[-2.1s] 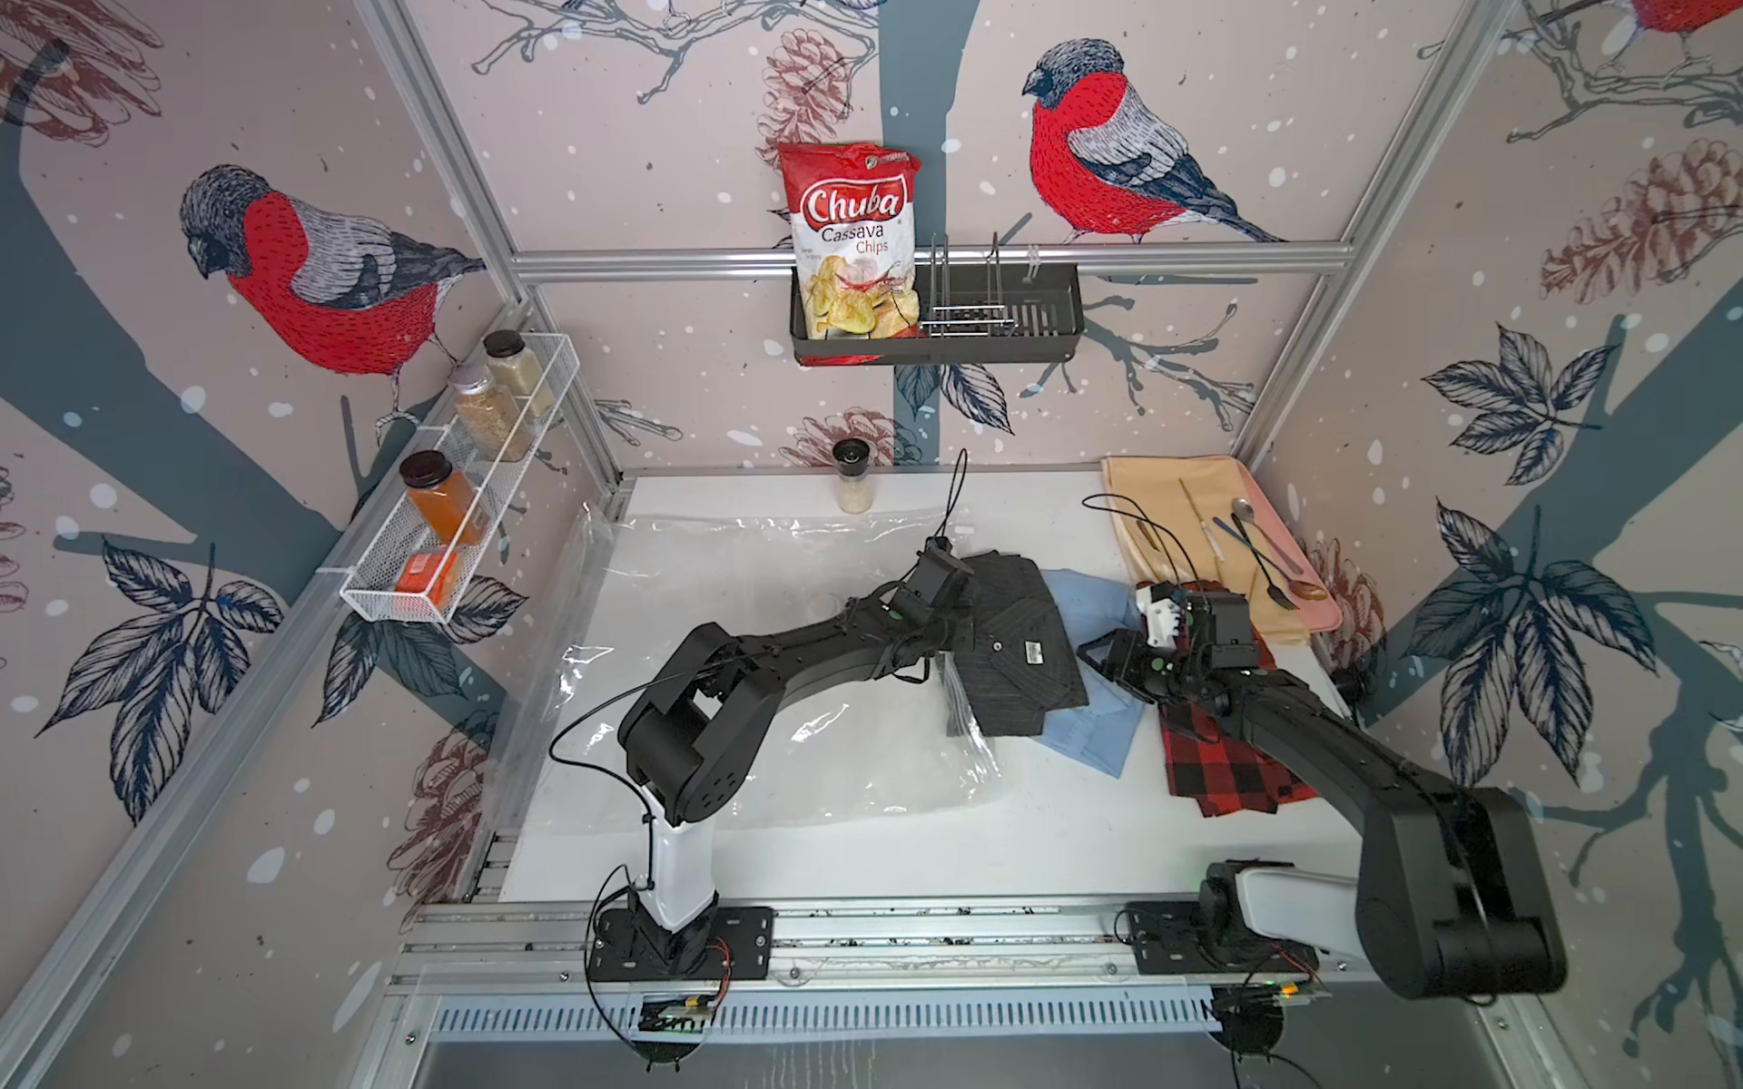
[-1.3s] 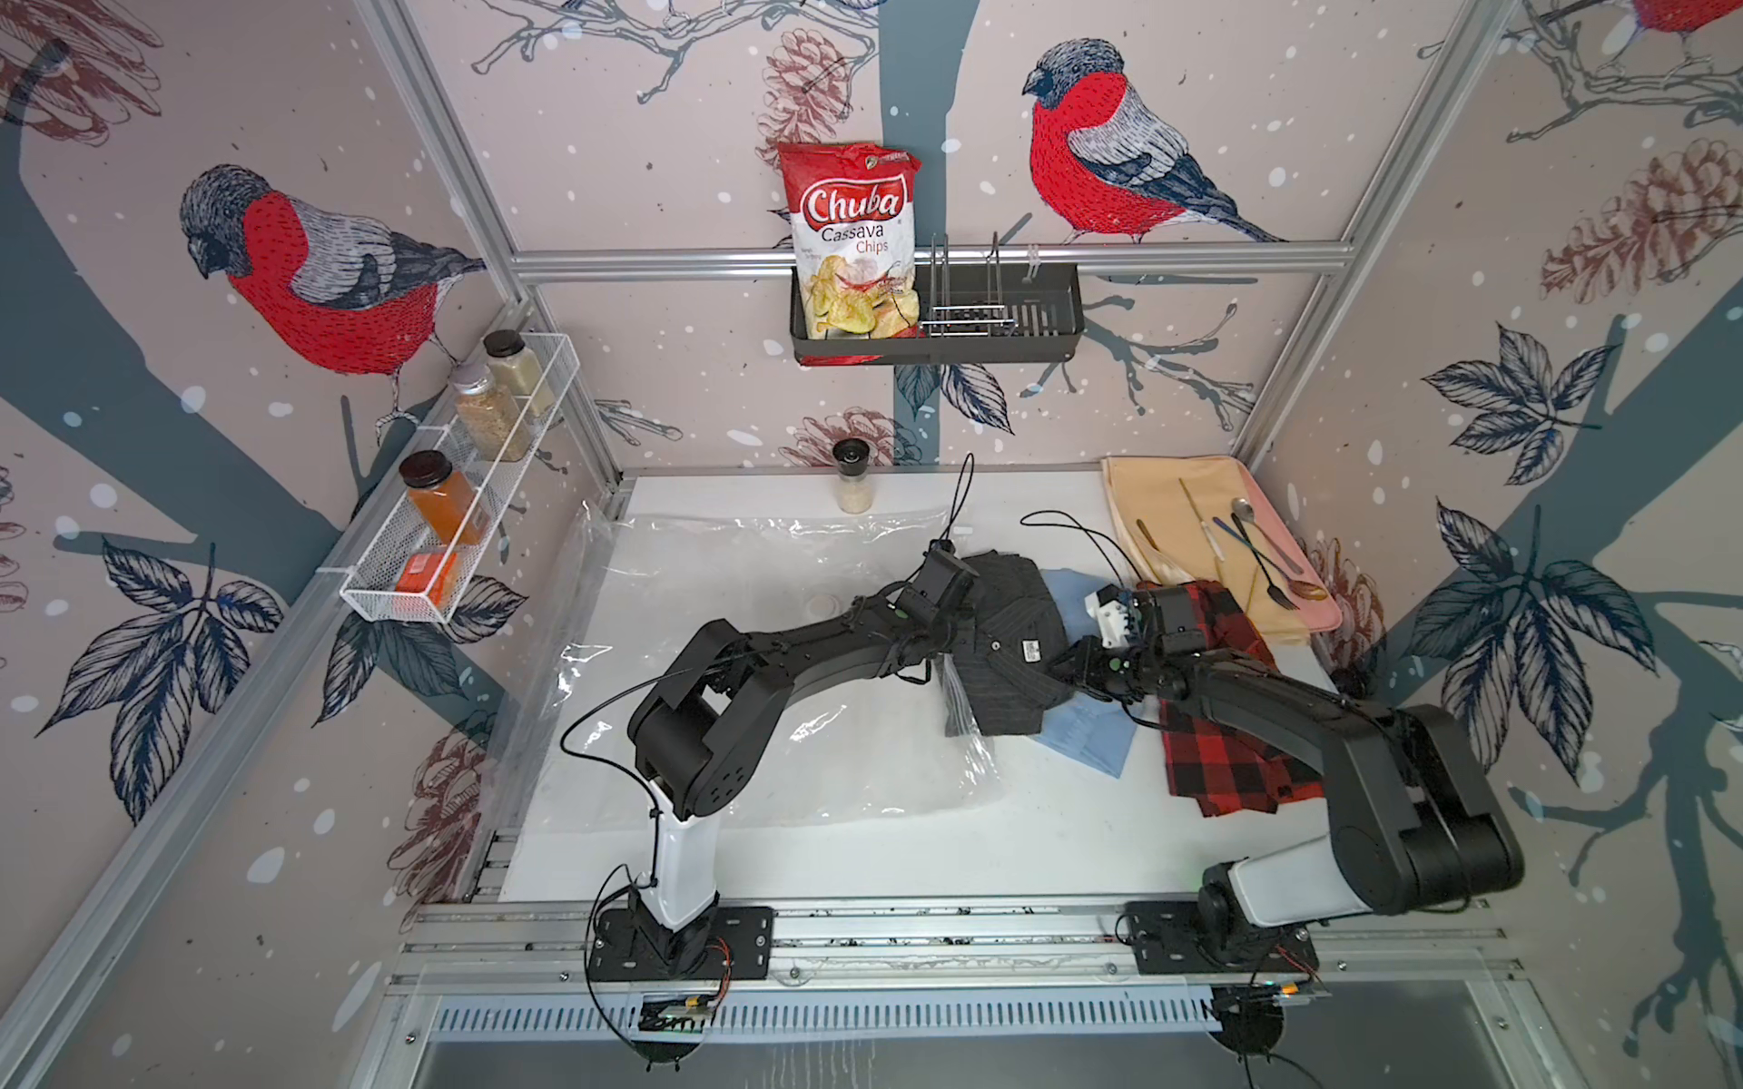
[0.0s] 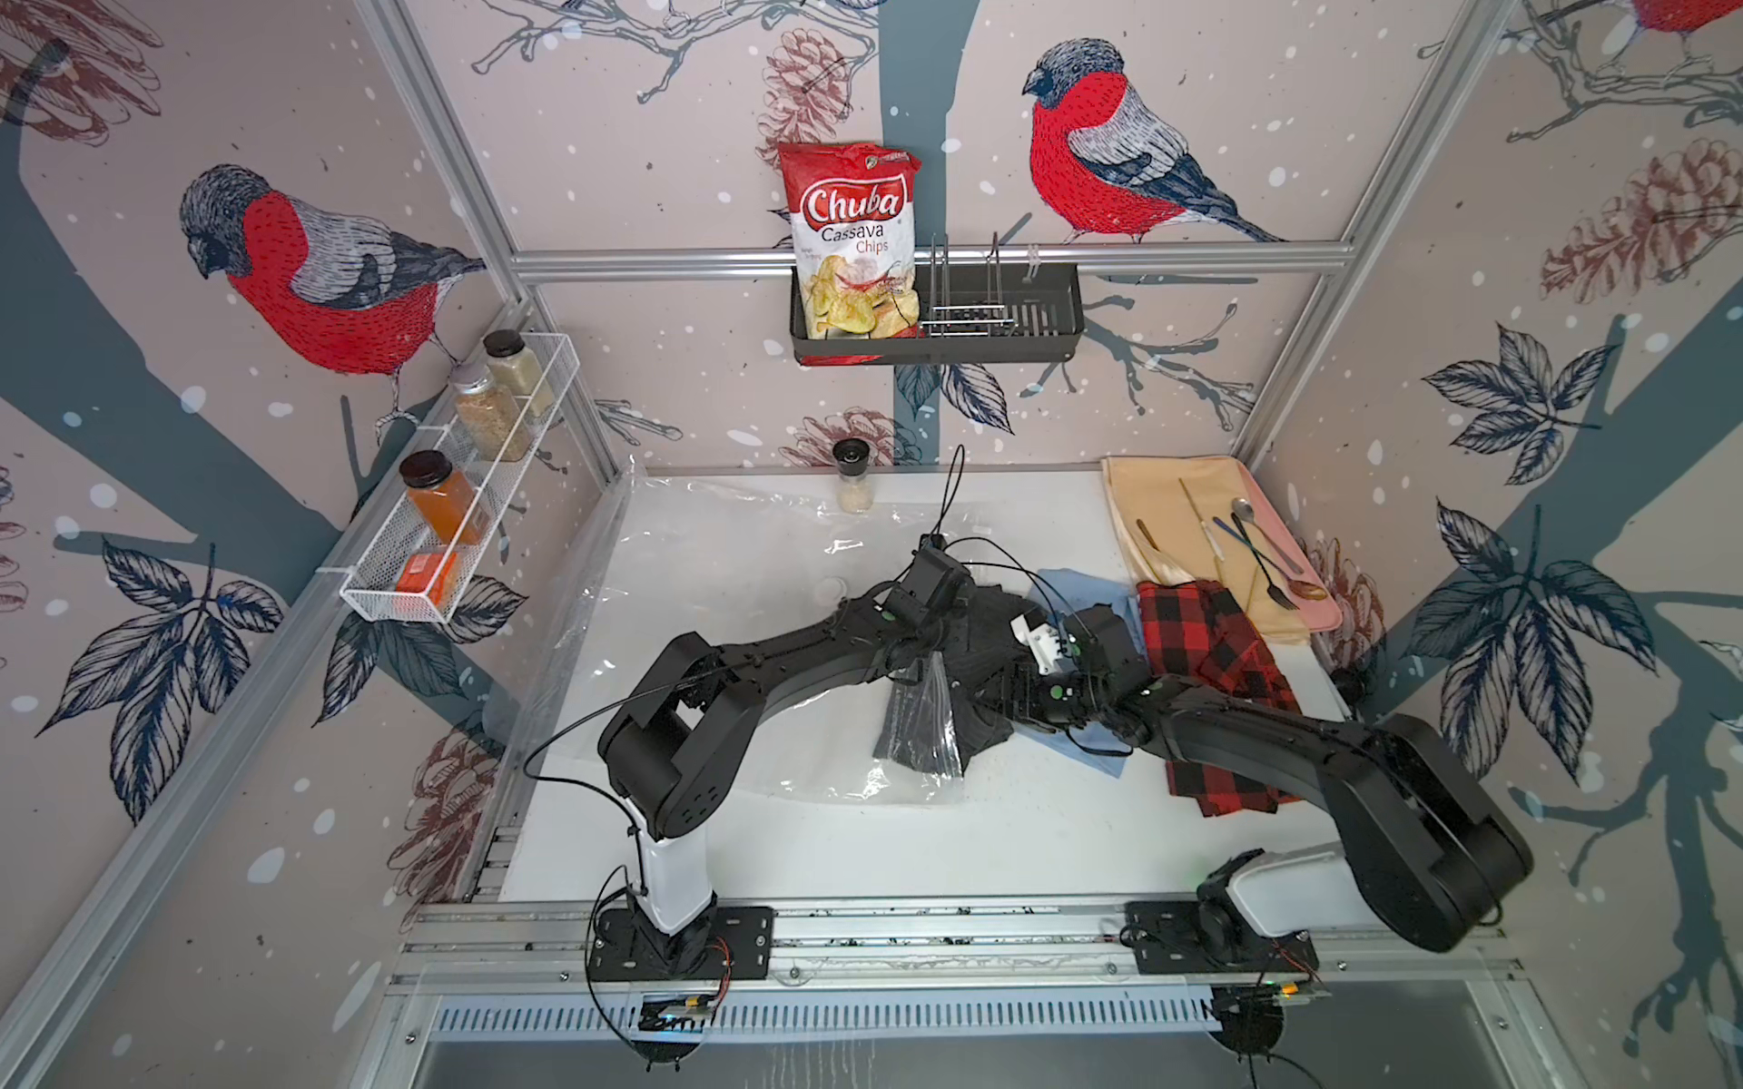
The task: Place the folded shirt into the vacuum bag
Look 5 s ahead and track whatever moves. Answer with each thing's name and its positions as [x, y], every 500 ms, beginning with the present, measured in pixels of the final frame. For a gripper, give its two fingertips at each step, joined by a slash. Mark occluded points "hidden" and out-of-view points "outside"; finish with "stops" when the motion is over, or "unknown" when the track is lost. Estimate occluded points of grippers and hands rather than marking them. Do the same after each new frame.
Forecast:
dark grey folded shirt: [961, 672] [961, 672] [961, 672] [951, 670] [925, 669] [902, 656] [879, 642] [850, 627] [820, 612] [780, 597] [734, 594]
clear plastic vacuum bag: [763, 640] [763, 640] [763, 639] [766, 636] [769, 634] [774, 632] [778, 629] [781, 627] stops
robot's left gripper: [951, 618]/[952, 618] [950, 619]/[952, 620] [951, 620]/[952, 620] [955, 614]/[956, 614] [954, 614]/[955, 614] [953, 613]/[955, 613] [951, 603]/[952, 603] [947, 601]/[948, 601] [934, 591]/[936, 591] [940, 579]/[941, 579] [952, 578]/[953, 578]
robot's right gripper: [968, 695]/[992, 704] [1027, 667]/[1063, 684] [1005, 671]/[1023, 679] [983, 659]/[985, 660] [974, 658]/[976, 660] [937, 650]/[939, 652] [923, 637]/[924, 639] [872, 614]/[874, 616] [850, 602]/[852, 604] [814, 583]/[815, 585] [774, 581]/[775, 583]

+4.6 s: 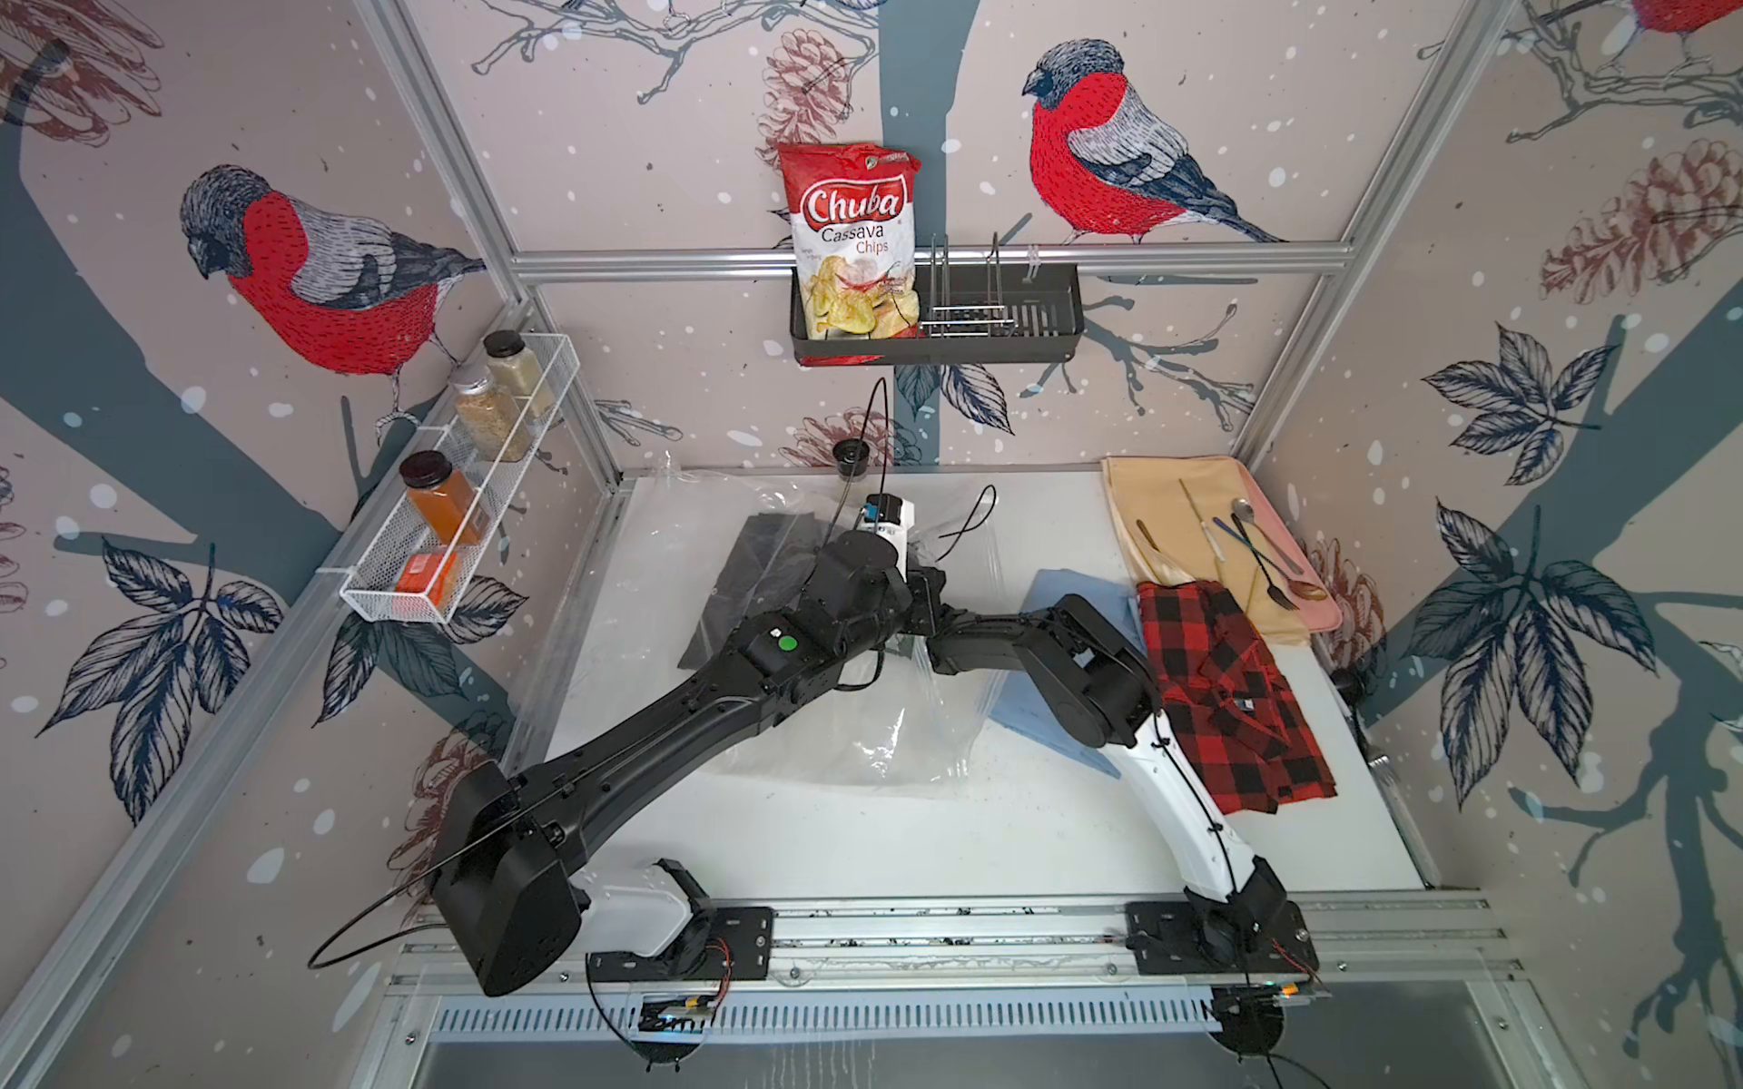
dark grey folded shirt: [760, 594] [725, 594] [709, 590] [702, 586] [699, 582] [701, 578] [695, 574] stops
robot's left gripper: [943, 577]/[944, 577] [952, 577]/[954, 577] [956, 583]/[957, 583] [956, 587]/[957, 587] [944, 579]/[945, 579] [901, 587]/[903, 587] [883, 586]/[884, 586] [869, 579]/[871, 579] [830, 575]/[831, 575] [838, 574]/[840, 574] [887, 592]/[888, 592]
robot's right gripper: [800, 581]/[801, 583] [762, 576]/[763, 578] [740, 576]/[741, 578] [739, 572]/[740, 574] [753, 571]/[765, 590] [820, 603]/[839, 624] [879, 650]/[903, 667] [939, 637]/[966, 651] [1040, 612]/[1069, 632] [1019, 627]/[1052, 646] [1006, 666]/[1040, 680]

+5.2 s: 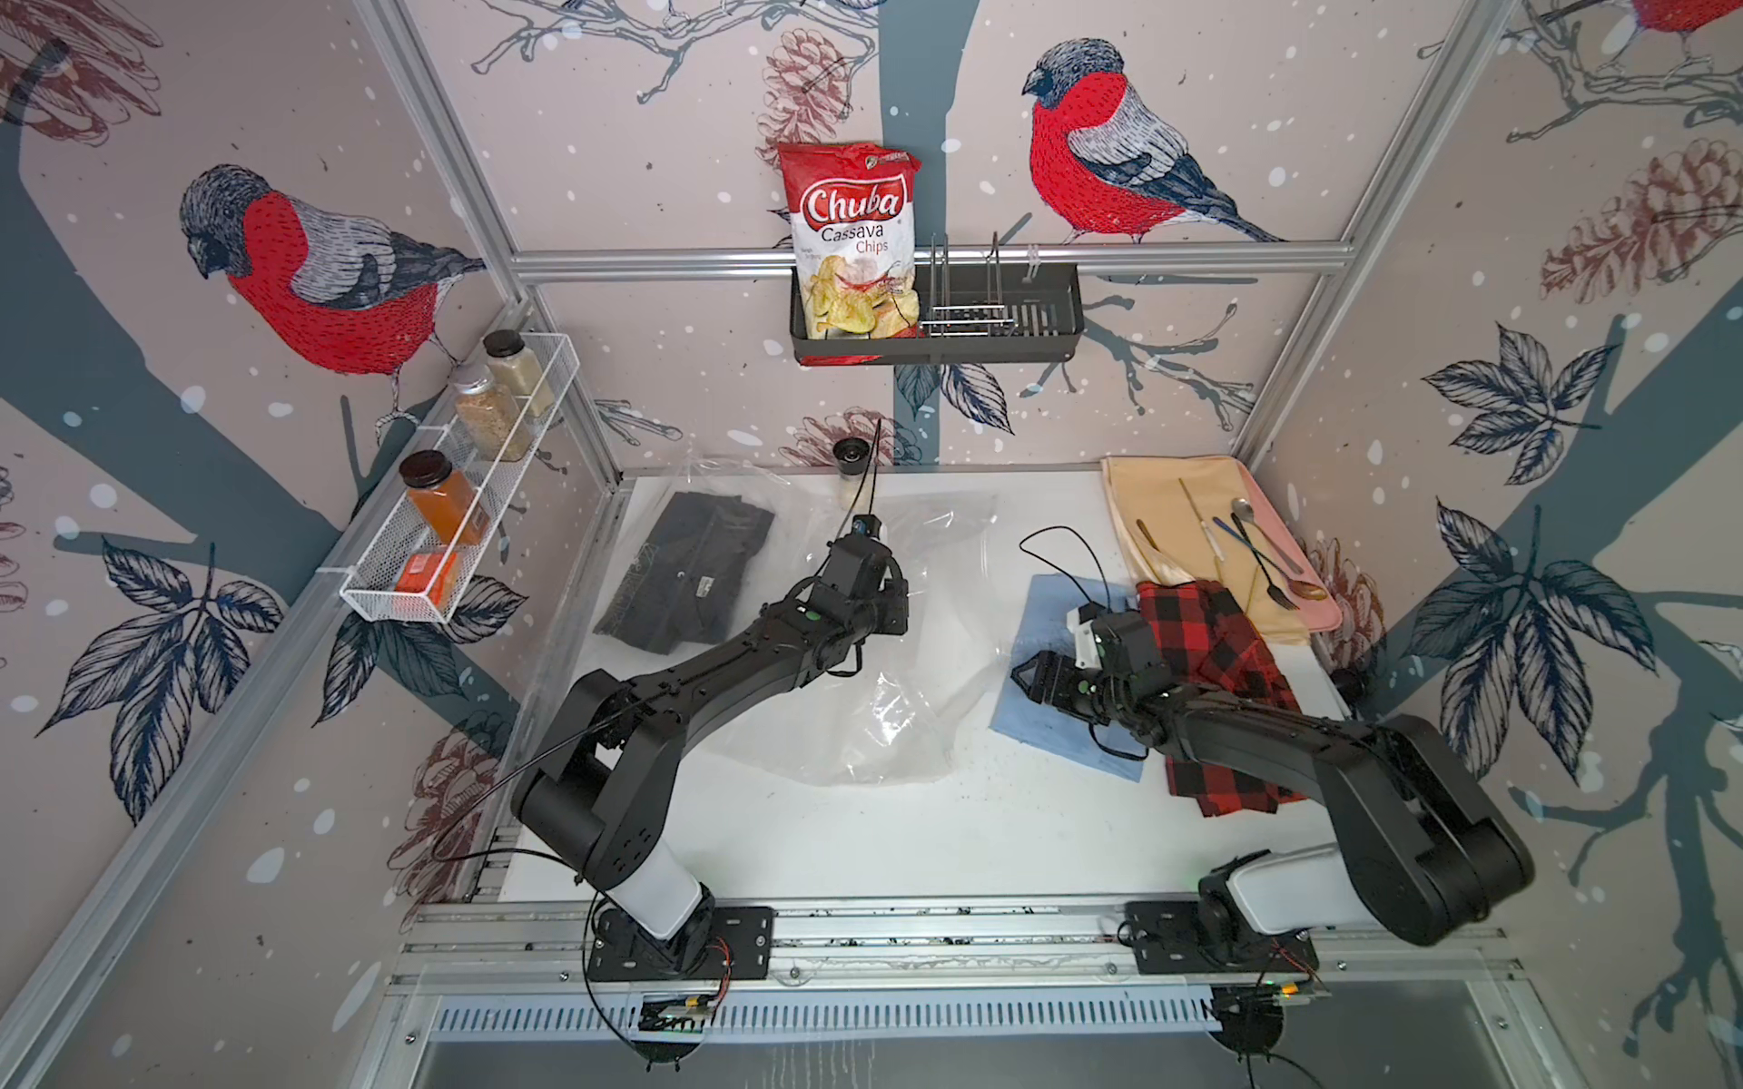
robot's left gripper: [892, 594]/[893, 594] [920, 604]/[921, 604] [954, 624]/[956, 624] [964, 632]/[966, 633] [967, 629]/[969, 629] [966, 623]/[967, 623] stops
robot's right gripper: [1015, 674]/[1049, 689] [1032, 641]/[1070, 656] [1029, 612]/[1061, 621] [1022, 591]/[1054, 596] [1020, 582]/[1054, 588] [991, 581]/[1001, 587] [1006, 574]/[1020, 582] [993, 570]/[998, 573] [998, 573]/[1001, 574] [1006, 571]/[1011, 574] [1032, 583]/[1049, 590]

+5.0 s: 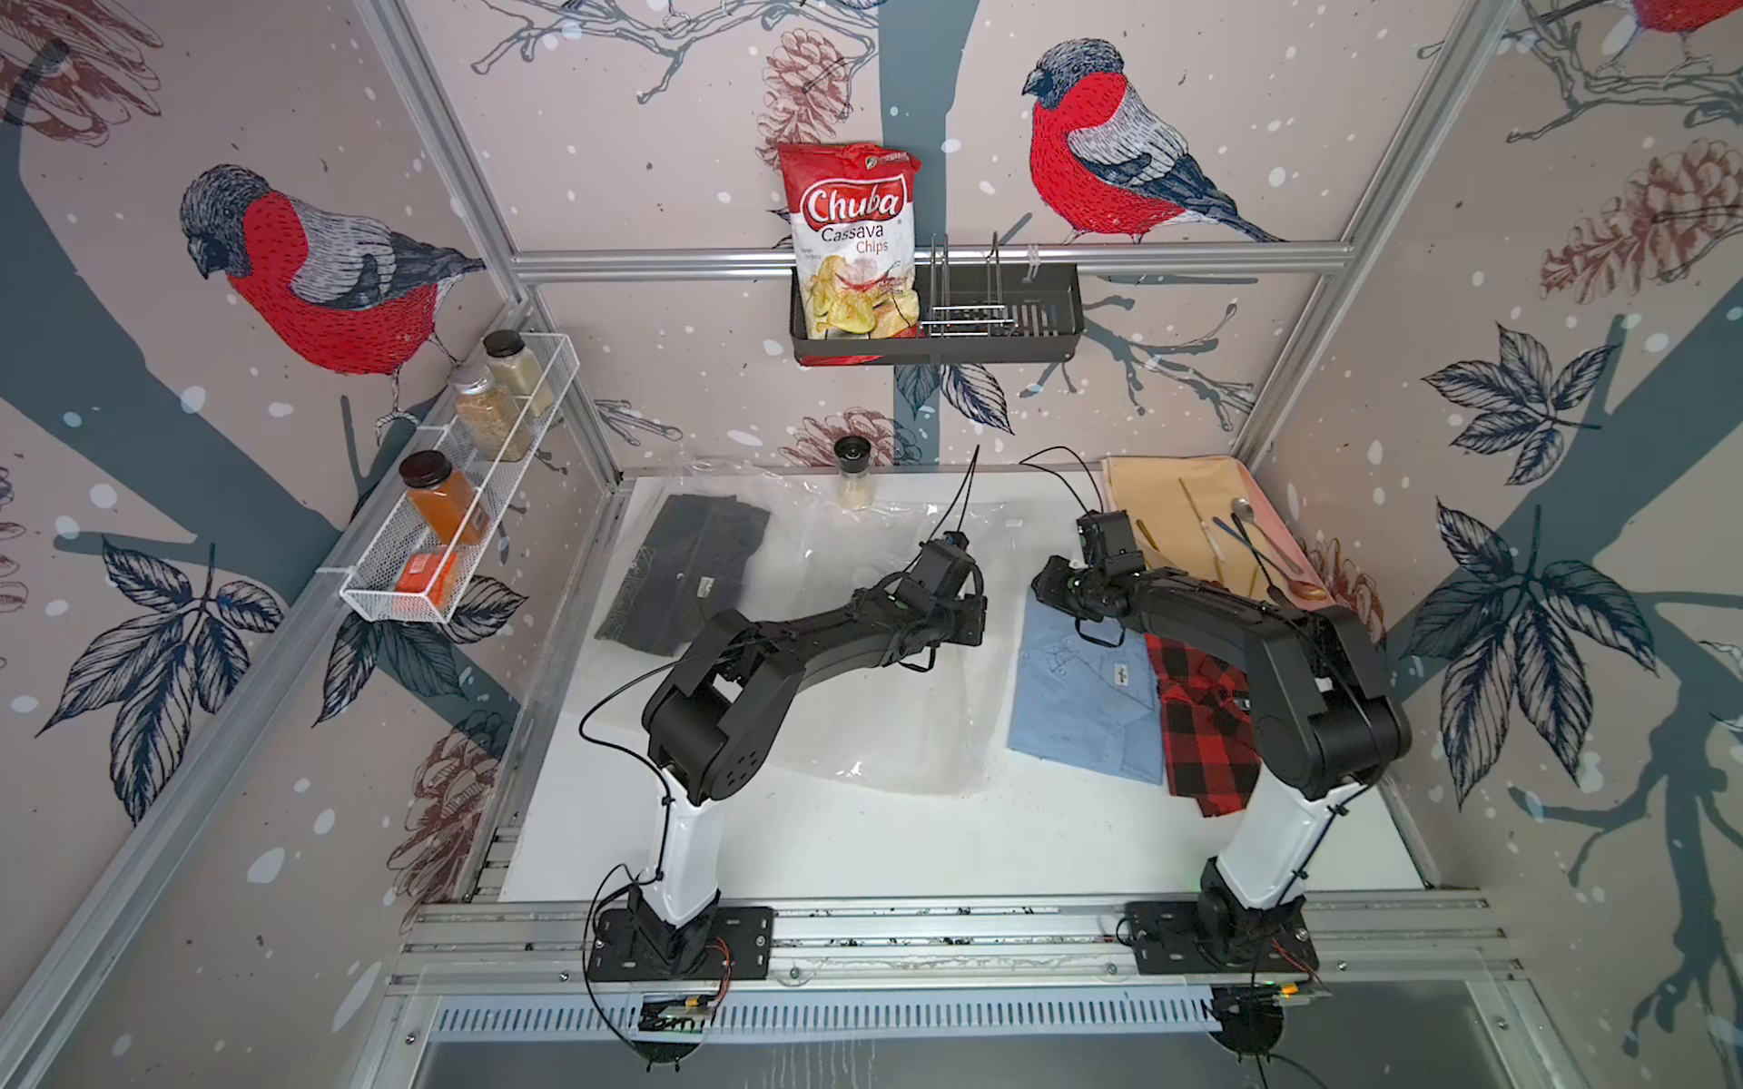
robot's right gripper: [1032, 583]/[1049, 590] [1019, 588]/[1048, 594] [1022, 592]/[1049, 595] [1034, 594]/[1046, 596] [1038, 609]/[1040, 610] [1043, 580]/[1044, 581] [1018, 562]/[1020, 563] [1004, 578]/[1005, 579] [1016, 570]/[1017, 571] [1002, 573]/[1015, 585] [1013, 609]/[1040, 620]

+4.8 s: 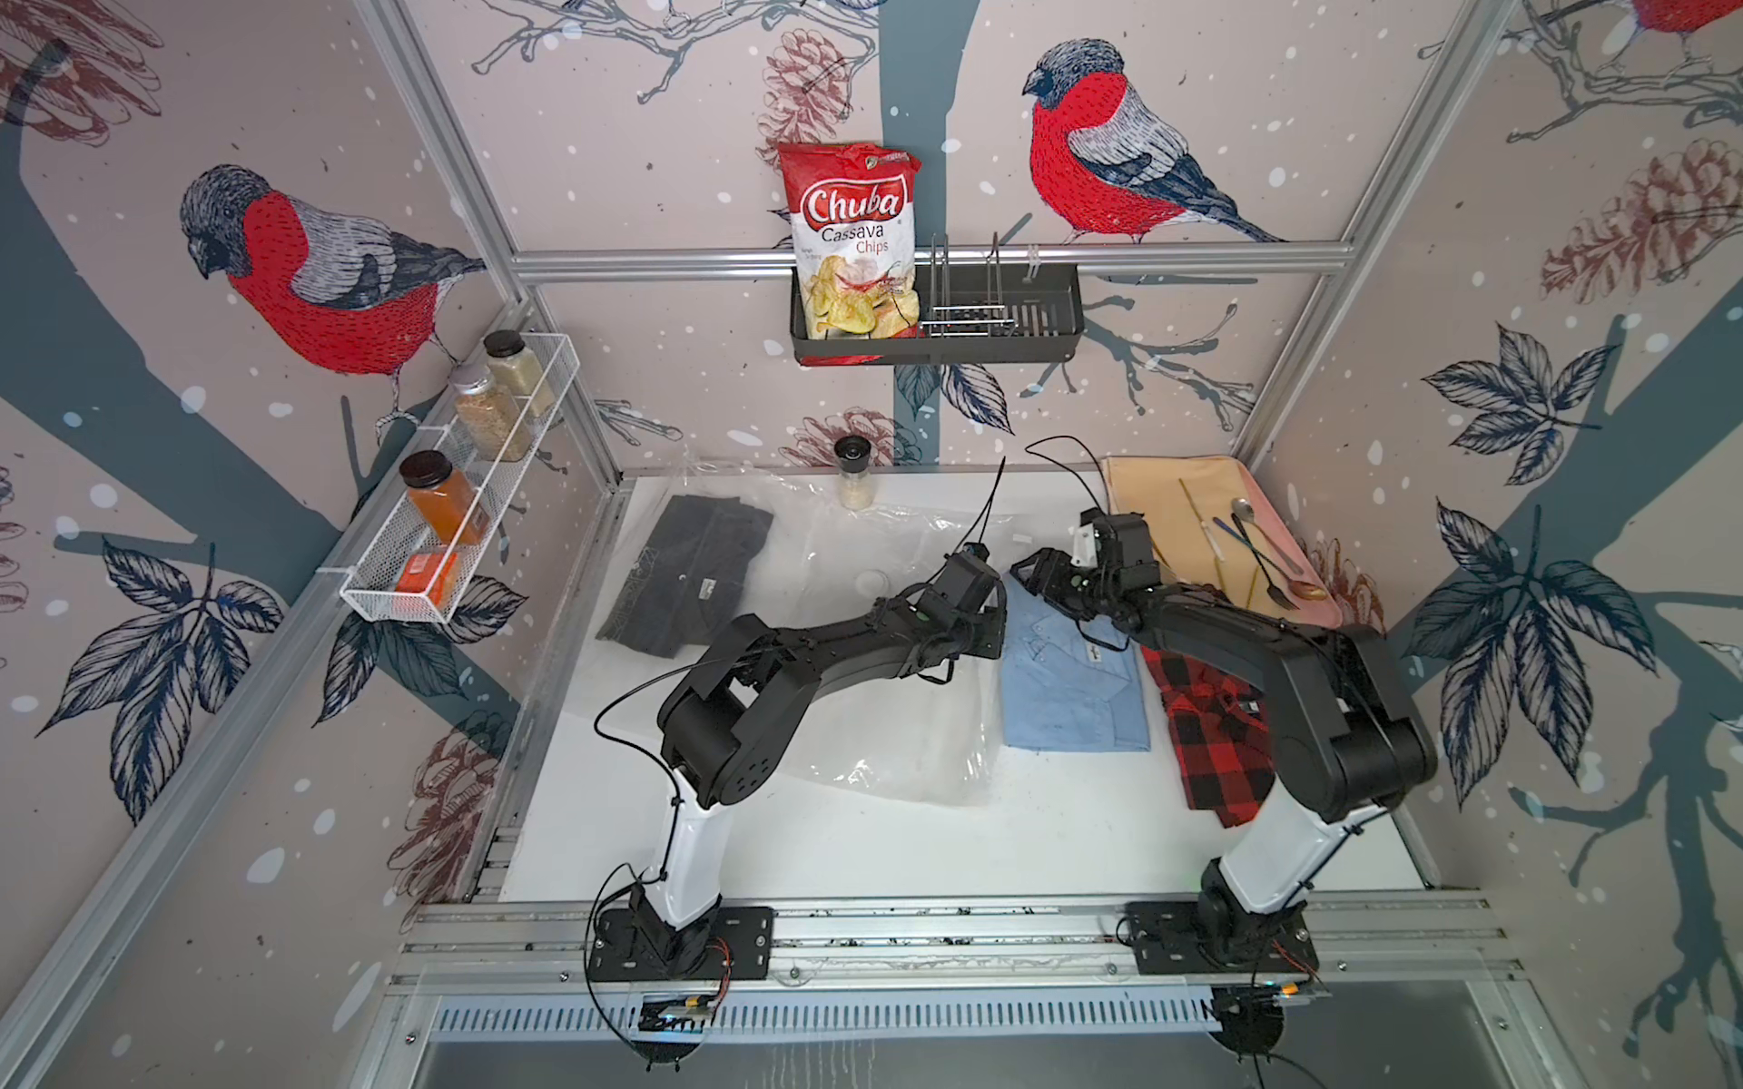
light blue folded shirt: [1073, 662] [1071, 662] [1070, 662] [1070, 662] [1070, 656] [1059, 660] [1053, 662] [1050, 662] [1049, 662] [1051, 662] [1020, 657]
robot's right gripper: [1011, 569]/[1035, 584] [996, 677]/[1027, 680] [1001, 714]/[1037, 712] [1009, 727]/[1037, 725] [1026, 708]/[1027, 708] [1006, 687]/[1008, 687] [982, 692]/[1004, 694] [976, 713]/[986, 716] [1058, 642]/[1084, 655] [1103, 658]/[1132, 679] [1070, 669]/[1076, 673]

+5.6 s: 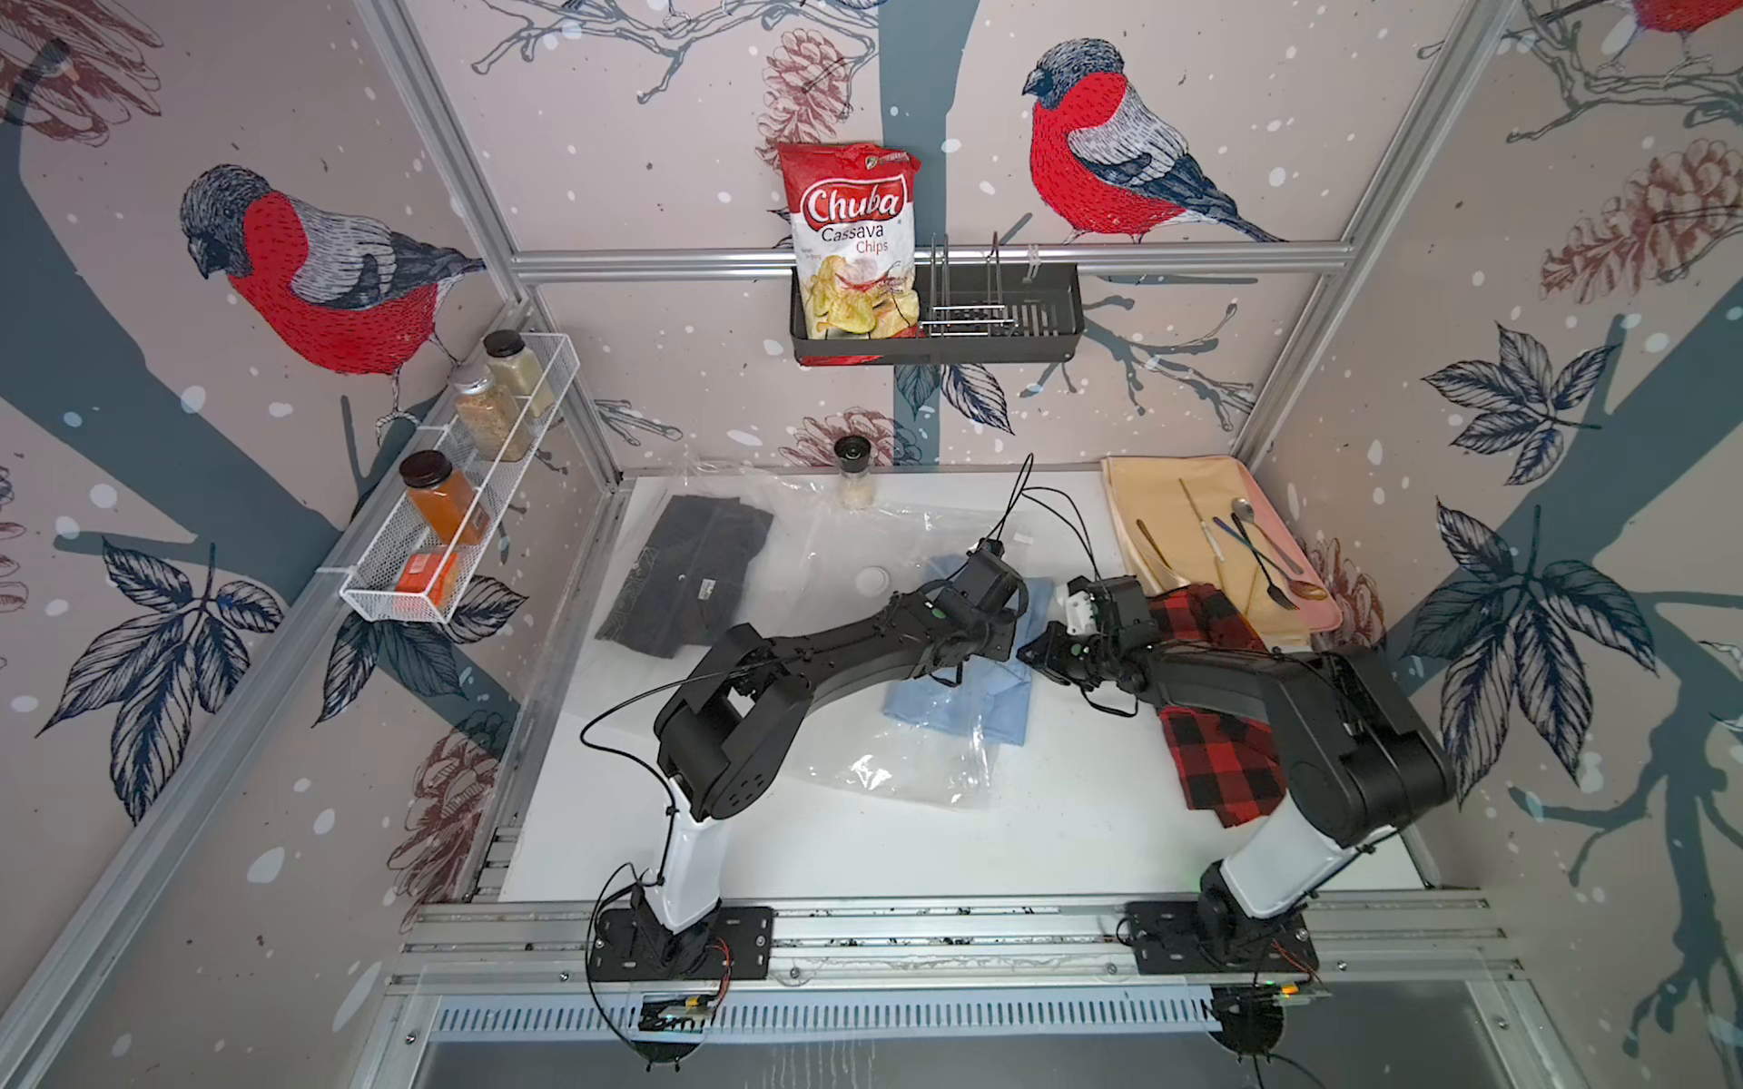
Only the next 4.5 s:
light blue folded shirt: [972, 651] [931, 642] [891, 632] [856, 619] [830, 609] [812, 597] stops
robot's left gripper: [994, 624]/[995, 625] [993, 614]/[994, 615] [990, 600]/[991, 600] [971, 602]/[972, 603] [967, 590]/[969, 591] [974, 579]/[976, 580] [973, 581]/[975, 581] [953, 578]/[954, 578] [933, 598]/[934, 598] [953, 632]/[954, 632]
robot's right gripper: [1019, 654]/[1020, 655] [975, 638]/[977, 639] [937, 630]/[938, 631] [891, 612]/[892, 613] [891, 623]/[892, 625] [858, 606]/[858, 607] [844, 603]/[845, 605] [892, 626]/[906, 640] [960, 641]/[979, 655] [1023, 635]/[1044, 651]

